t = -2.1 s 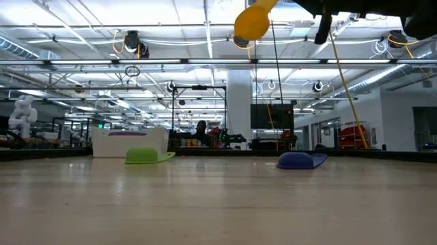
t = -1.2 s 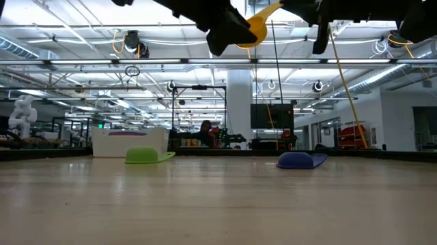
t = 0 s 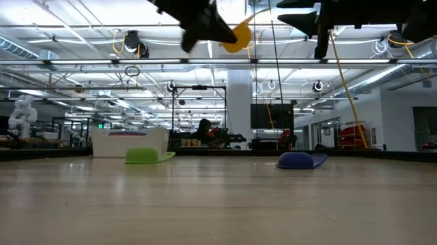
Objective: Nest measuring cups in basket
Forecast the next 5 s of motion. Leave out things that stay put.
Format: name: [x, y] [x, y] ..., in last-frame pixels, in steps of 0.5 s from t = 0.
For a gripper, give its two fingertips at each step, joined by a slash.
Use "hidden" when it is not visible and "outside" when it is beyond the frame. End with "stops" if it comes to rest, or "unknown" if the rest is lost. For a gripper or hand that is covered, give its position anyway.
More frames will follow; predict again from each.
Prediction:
yellow measuring cup: [240, 35] [179, 61] [152, 90] [129, 116] [128, 126] [127, 134] stops
robot's left gripper: [237, 39]/[237, 40] [174, 62]/[174, 62] [135, 97]/[135, 97] [125, 115]/[124, 115] [123, 126]/[122, 126] [125, 124]/[122, 126] [128, 117]/[125, 121] [149, 112]/[151, 114] [172, 132]/[178, 132] [169, 147]/[186, 151] [165, 157]/[178, 158]
robot's right gripper: [278, 2]/[278, 12] [275, 6]/[274, 23] [274, 13]/[274, 29] [275, 13]/[274, 29] [275, 13]/[274, 29] [275, 13]/[274, 29] [275, 21]/[275, 36] [275, 30]/[276, 44] [275, 34]/[276, 48] [274, 38]/[276, 51] [274, 39]/[276, 52]

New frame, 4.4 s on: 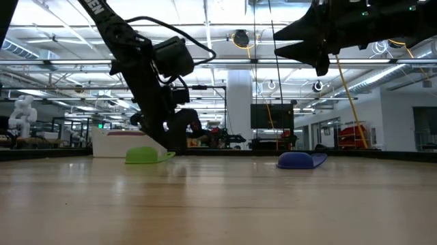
green measuring cup: [147, 156] [147, 154] [148, 152] [149, 150] [167, 129] [185, 109] [202, 93] [208, 94] [230, 71] [248, 46] [254, 36]
robot's left gripper: [171, 148]/[186, 151] [163, 152]/[178, 155] [172, 163]/[180, 164] [182, 152]/[188, 152] [202, 134]/[207, 134] [221, 97]/[227, 94] [233, 71]/[238, 67] [235, 66]/[241, 60] [211, 42]/[217, 29] [210, 49]/[212, 39] [230, 56]/[233, 48]
robot's right gripper: [274, 35]/[276, 49] [274, 40]/[276, 52] [274, 39]/[276, 52] [269, 54]/[272, 65] [240, 103]/[246, 112] [221, 105]/[228, 113] [217, 77]/[223, 87] [222, 85]/[222, 86] [238, 70]/[238, 70] [261, 30]/[261, 30] [263, 26]/[263, 26]

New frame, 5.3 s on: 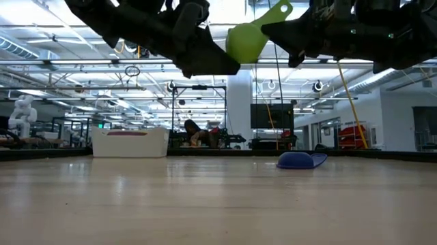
green measuring cup: [254, 37] [253, 39] [238, 44] [222, 48] [213, 51] [212, 49] [214, 39] [211, 20] [210, 16] [189, 39] [162, 68]
robot's left gripper: [237, 69]/[239, 66] [239, 65]/[239, 65] [224, 60]/[224, 60] [189, 72]/[189, 72] [190, 70]/[190, 70] [190, 67]/[190, 69] [175, 35]/[175, 28] [190, 16]/outside [198, 15]/[192, 5] [193, 15]/[192, 15] [154, 66]/[154, 66]
robot's right gripper: [262, 29]/[262, 29] [262, 32]/[262, 32] [261, 34]/[260, 40] [253, 56]/[254, 55] [251, 39]/[252, 37] [252, 36]/[252, 36] [259, 26]/[259, 26] [260, 6]/[260, 6] [260, 6]/[260, 6] [260, 8]/[260, 7] [263, 25]/[265, 20]

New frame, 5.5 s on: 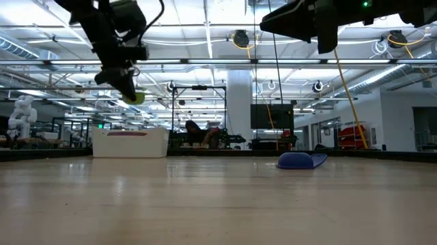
green measuring cup: [135, 97] [130, 113] [127, 125] [126, 129] [127, 130] stops
robot's left gripper: [136, 100]/[136, 100] [131, 121]/[130, 122] [124, 129]/[123, 130] [124, 127]/[121, 131] [125, 112]/[124, 118] [163, 84]/[161, 85] [174, 59]/[170, 57] [174, 56]/[169, 54] stops
robot's right gripper: [263, 26]/[265, 21] [263, 27]/[265, 22] [263, 27]/[265, 22] [263, 27]/[265, 22] [263, 27]/[266, 23] [270, 72]/[274, 72] [297, 112]/[304, 120] [307, 134]/[315, 145] [306, 146]/[312, 155] [300, 154]/[304, 161] [307, 155]/[307, 156]

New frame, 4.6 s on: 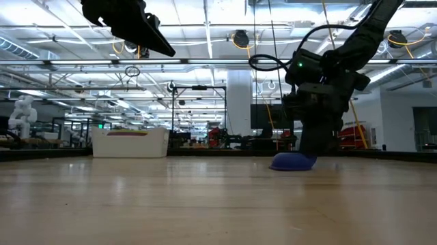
blue measuring cup: [293, 161] [298, 161] [267, 106] [236, 51] [239, 37] [243, 23] [244, 12] [241, 13] [240, 13] [235, 17] [202, 37]
robot's left gripper: [175, 54]/[169, 52] [175, 54]/[169, 52] [184, 42]/[180, 38] [197, 47]/[197, 45] [206, 40]/[207, 38] [224, 7]/outside [227, 5]/outside [226, 3]/outside [224, 7]/outside [222, 1]/outside [201, 26]/[200, 26]
robot's right gripper: [303, 154]/[305, 160] [307, 151]/[307, 151] [284, 88]/[284, 88] [271, 36]/[271, 36] [281, 21]/[281, 21] [286, 8]/[286, 8] [287, 3]/[287, 3] [283, 4]/[283, 4] [282, 3]/[282, 3] [282, 4]/[282, 4] [282, 17]/[283, 17]

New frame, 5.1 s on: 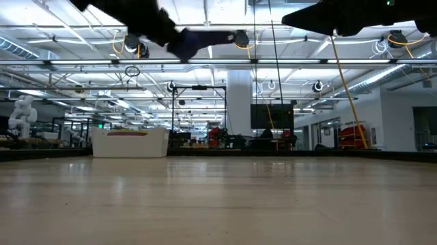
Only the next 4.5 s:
blue measuring cup: [194, 42] [151, 78] [135, 105] [129, 121] [128, 121] [126, 128] stops
robot's left gripper: [188, 38]/[188, 37] [146, 80]/[146, 80] [132, 107]/[132, 107] [124, 123]/[124, 123] [125, 122]/[123, 123] [125, 125]/[122, 128] [128, 105]/[128, 107] [138, 78]/[138, 78] [150, 85]/[150, 85] [161, 70]/[161, 70]
robot's right gripper: [283, 19]/[285, 18] [284, 21]/[285, 19] [284, 25]/[285, 23] [284, 25]/[285, 23] [284, 25]/[285, 23] [284, 24]/[285, 22] [284, 24]/[285, 22] [284, 21]/[284, 21] [284, 45]/[283, 45] [297, 77]/[297, 77]

